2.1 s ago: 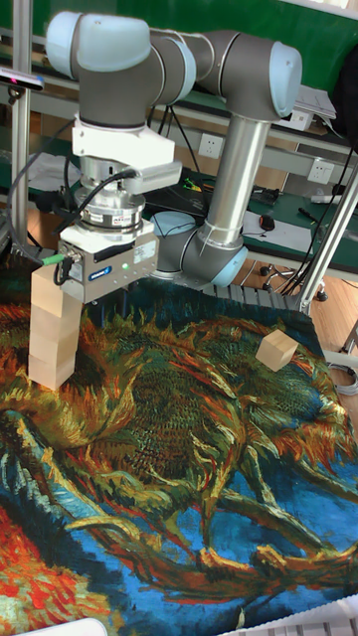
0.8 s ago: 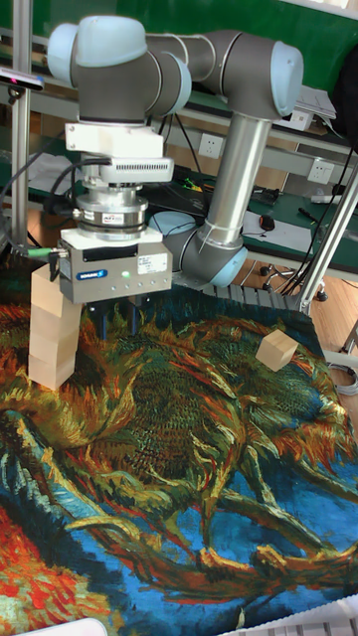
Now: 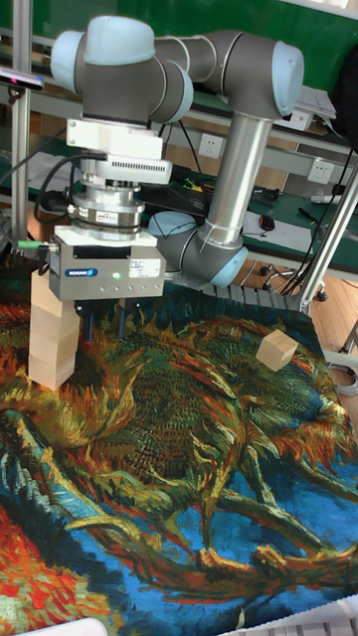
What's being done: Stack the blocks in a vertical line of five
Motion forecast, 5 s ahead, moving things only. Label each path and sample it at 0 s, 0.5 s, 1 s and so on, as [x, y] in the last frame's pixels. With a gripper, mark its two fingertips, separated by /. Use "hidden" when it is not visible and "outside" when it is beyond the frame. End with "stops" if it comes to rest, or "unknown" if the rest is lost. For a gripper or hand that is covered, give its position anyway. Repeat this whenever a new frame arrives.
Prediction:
two-finger parallel gripper: [89, 341]/[121, 339] [126, 353]/[154, 347] [172, 367]/[194, 358] [205, 380]/[224, 370] [218, 392]/[238, 385] [233, 404]/[254, 398] [252, 417]/[271, 408] [271, 430]/[289, 419] [286, 434]/[305, 424] [299, 436]/[321, 429] [304, 432]/[329, 428]

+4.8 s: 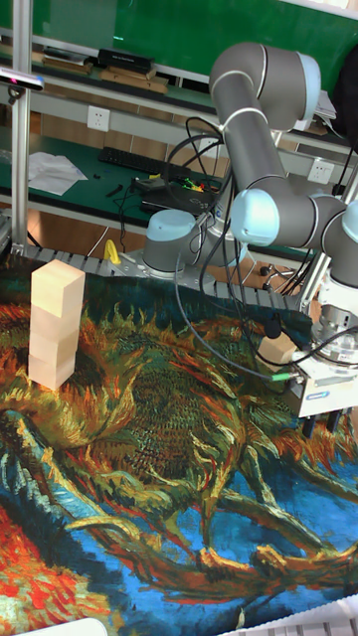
two-finger parallel gripper: [307, 437]/[331, 431] [301, 425]/[326, 422] [294, 411]/[319, 409] [287, 395]/[312, 394] [281, 382]/[306, 383] [277, 382]/[302, 384] [276, 379]/[299, 380] [278, 362]/[299, 360] [281, 345]/[299, 340] [281, 341]/[297, 333] [277, 349]/[292, 337]

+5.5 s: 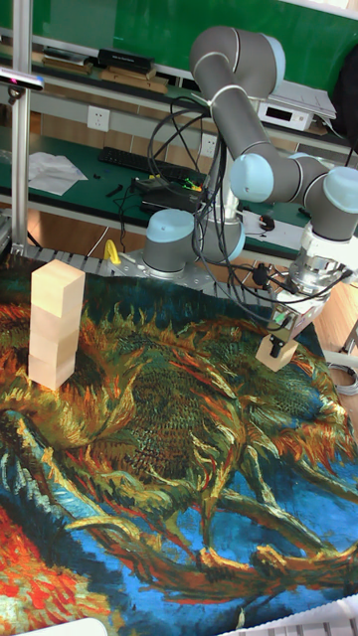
two-finger parallel gripper: [274, 356]/[287, 340] [273, 355]/[286, 339] [272, 354]/[285, 339] [270, 356]/[284, 341] [269, 358]/[283, 342] [267, 360]/[282, 344] stops

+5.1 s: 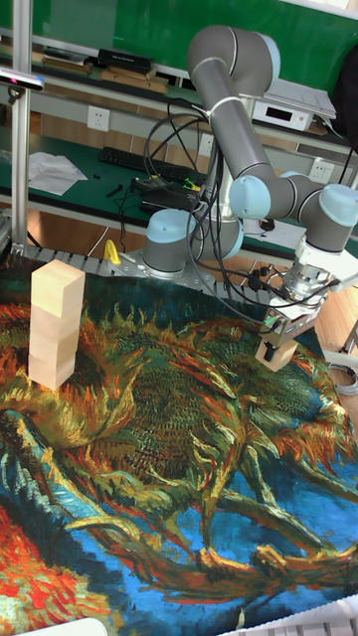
wooden cube block: [276, 350] [276, 351] [275, 351] [279, 347] [281, 345] [279, 344] [270, 343] [262, 342] [262, 339] [261, 338] [259, 337]
two-finger parallel gripper: [268, 360]/[282, 346] [268, 360]/[282, 346] [267, 360]/[281, 346] [271, 356]/[286, 344] [271, 354]/[289, 342] [268, 354]/[288, 342] [258, 352]/[281, 342] [249, 350]/[274, 342] [248, 347]/[275, 340] [246, 346]/[273, 340] [244, 344]/[272, 339]

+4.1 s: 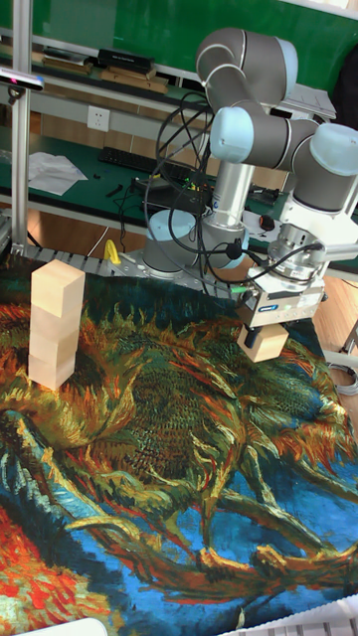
wooden cube block: [262, 339] [260, 338] [258, 337] [258, 337] [259, 337] [260, 328] [260, 303] [231, 282] [194, 263] [202, 261] [203, 259]
two-finger parallel gripper: [248, 346]/[275, 340] [246, 345]/[273, 340] [244, 344]/[271, 339] [243, 344]/[271, 339] [244, 344]/[272, 340] [245, 335]/[273, 330] [244, 311]/[274, 304] [215, 291]/[245, 283] [179, 272]/[208, 264] [186, 271]/[216, 262] [187, 270]/[218, 261]

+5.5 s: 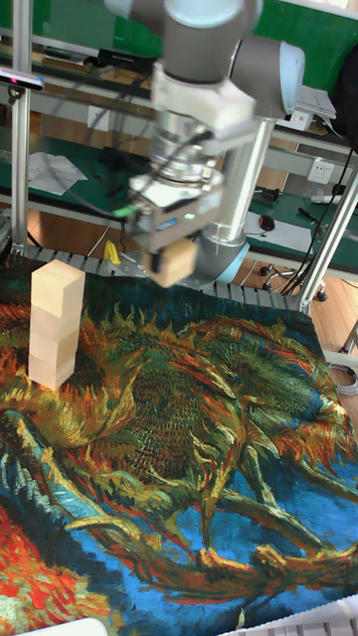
wooden cube block: [169, 259] [99, 245] [70, 245] [69, 253] [68, 257] [67, 254] [65, 252] [59, 256] stops
two-finger parallel gripper: [155, 271]/[183, 260] [85, 258]/[113, 246] [57, 258]/[84, 245] [55, 267]/[84, 254] [54, 271]/[83, 258] [53, 267]/[81, 254] [52, 265]/[79, 252] [45, 270]/[73, 257] [44, 270]/[72, 258] stops

